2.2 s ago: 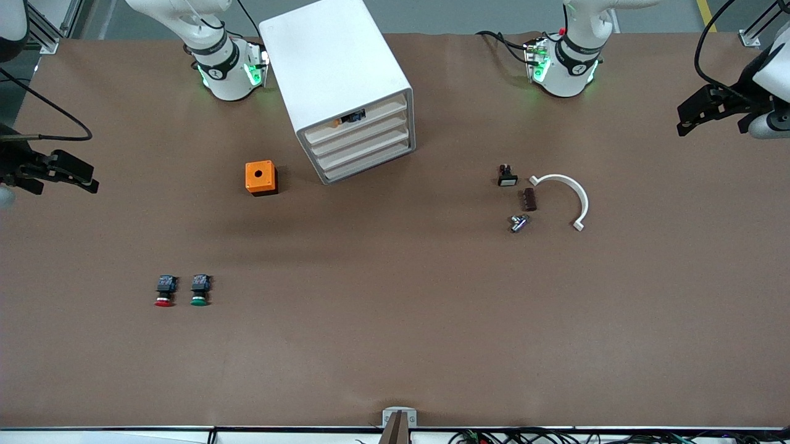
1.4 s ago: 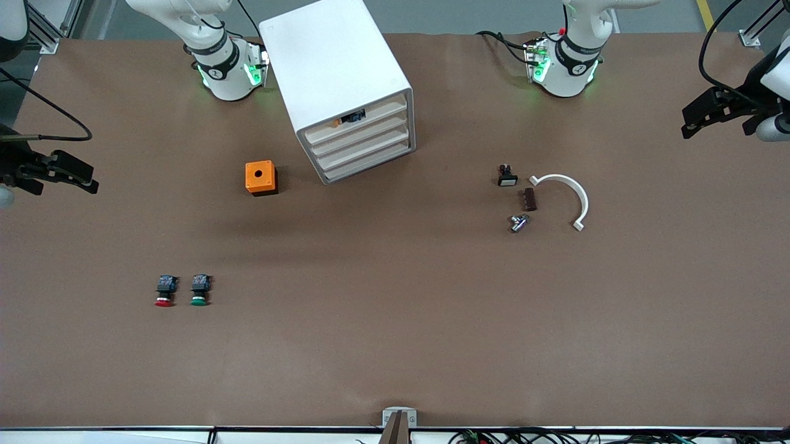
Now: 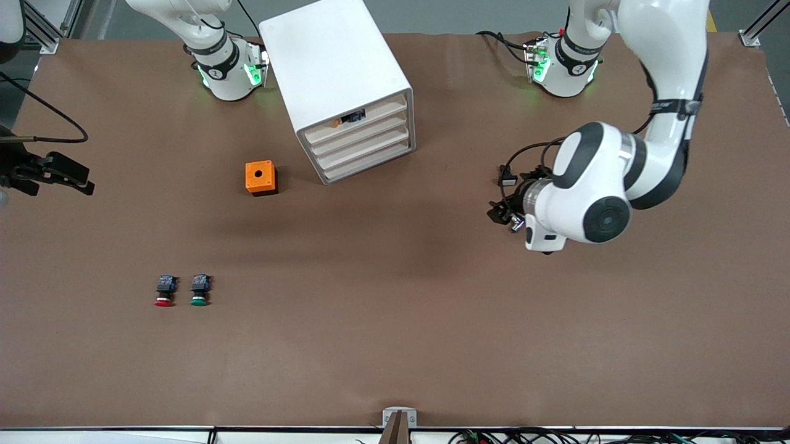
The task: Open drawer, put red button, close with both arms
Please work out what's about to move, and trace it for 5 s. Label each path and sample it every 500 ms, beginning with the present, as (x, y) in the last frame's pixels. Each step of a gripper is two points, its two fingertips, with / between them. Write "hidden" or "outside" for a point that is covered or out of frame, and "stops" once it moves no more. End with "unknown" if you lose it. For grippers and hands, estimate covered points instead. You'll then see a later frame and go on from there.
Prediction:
white drawer: (341, 95) (341, 95) (341, 95) (341, 95) (341, 95) (341, 95) (341, 95) (350, 111) (365, 135) (375, 159) (377, 169)
robot's left gripper: (493, 203)/(520, 177) (476, 204)/(499, 176) (469, 203)/(486, 171) (424, 181)/(429, 147) (403, 169)/(401, 140) (383, 147)/(380, 124) (375, 133)/(373, 120) (380, 133)/(380, 130) (399, 163)/(399, 160) (418, 186)/(418, 181) (436, 205)/(439, 180)
robot's right gripper: (40, 196)/(91, 195) (34, 212)/(87, 213) (49, 233)/(99, 233) (67, 248)/(113, 248) (70, 253)/(115, 253) (78, 267)/(122, 266) (81, 283)/(123, 281) (107, 297)/(146, 294) (124, 300)/(160, 297) (135, 295)/(170, 292) (142, 291)/(176, 290)

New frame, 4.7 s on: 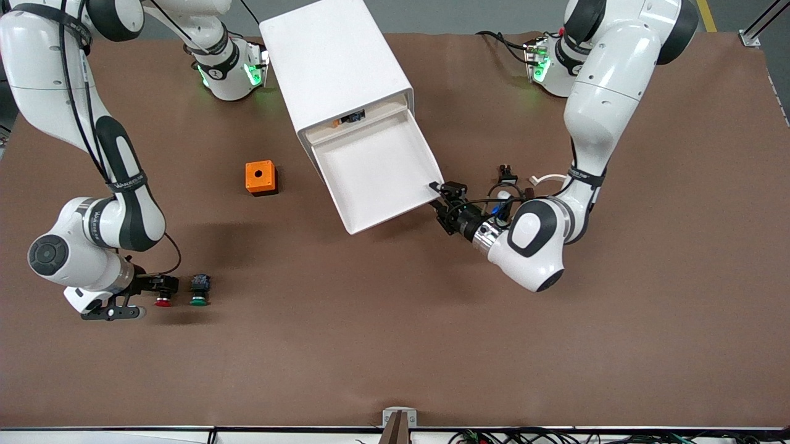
red push button: (165, 291) (165, 291) (165, 291) (165, 283) (162, 264) (220, 227) (310, 190) (369, 178) (383, 179) stops
robot's left gripper: (429, 197)/(431, 183) (442, 207)/(447, 177) (479, 229)/(486, 195) (516, 236)/(529, 200) (525, 235)/(545, 201) (539, 230)/(569, 200) (513, 227)/(547, 205) (502, 222)/(536, 205) (499, 220)/(535, 209) (483, 223)/(518, 215) (466, 224)/(501, 216)
robot's right gripper: (140, 292)/(174, 291) (145, 290)/(178, 289) (155, 289)/(176, 288) (157, 294)/(172, 293) (143, 279)/(160, 277) (206, 218)/(224, 222) (311, 175)/(326, 184) (371, 169)/(383, 180) (375, 169)/(386, 179) (378, 172)/(389, 182) (370, 169)/(394, 193)

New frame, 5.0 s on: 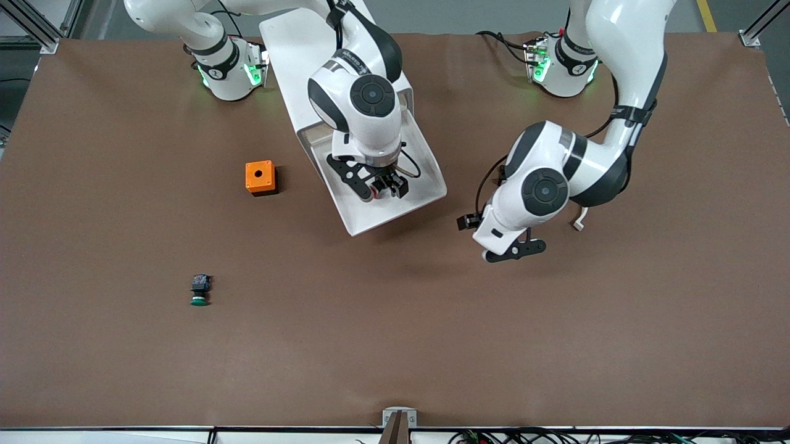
red push button: (380, 181) (380, 181) (379, 177) (367, 153) (355, 136) hidden hidden hidden hidden hidden hidden
white drawer: (378, 170) (378, 170) (375, 165) (364, 141) (351, 119) (344, 103) (341, 95) stops
robot's left gripper: (466, 224)/(501, 216) (433, 222)/(466, 213) (418, 206)/(451, 197) (410, 179)/(443, 171) (395, 156)/(427, 150) (381, 137)/(413, 131) (383, 144)/(415, 137) (427, 208)/(460, 194) (503, 232)/(539, 212) (586, 201)/(629, 185) (671, 161)/(720, 150)
robot's right gripper: (370, 169)/(394, 192) (285, 160)/(320, 187) (154, 169)/(200, 181) (74, 182)/(122, 185) (55, 182)/(106, 184) (46, 172)/(98, 173) (41, 167)/(94, 168) stops

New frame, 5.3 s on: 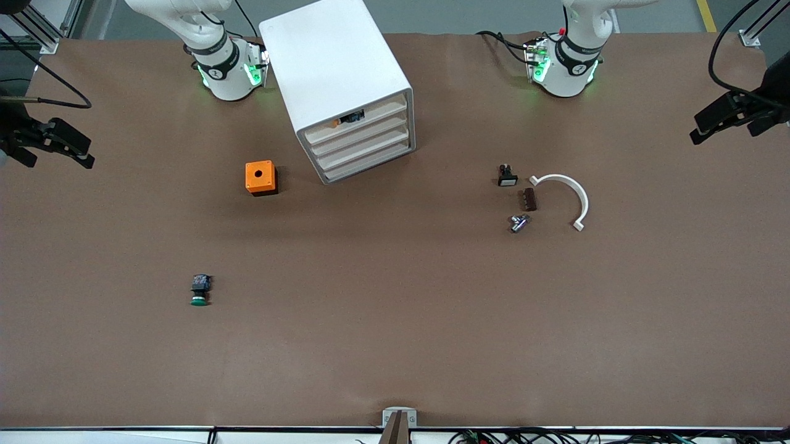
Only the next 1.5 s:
robot's left gripper: (692, 141)/(745, 133) (699, 131)/(752, 123) (683, 126)/(735, 120) (678, 126)/(730, 120)

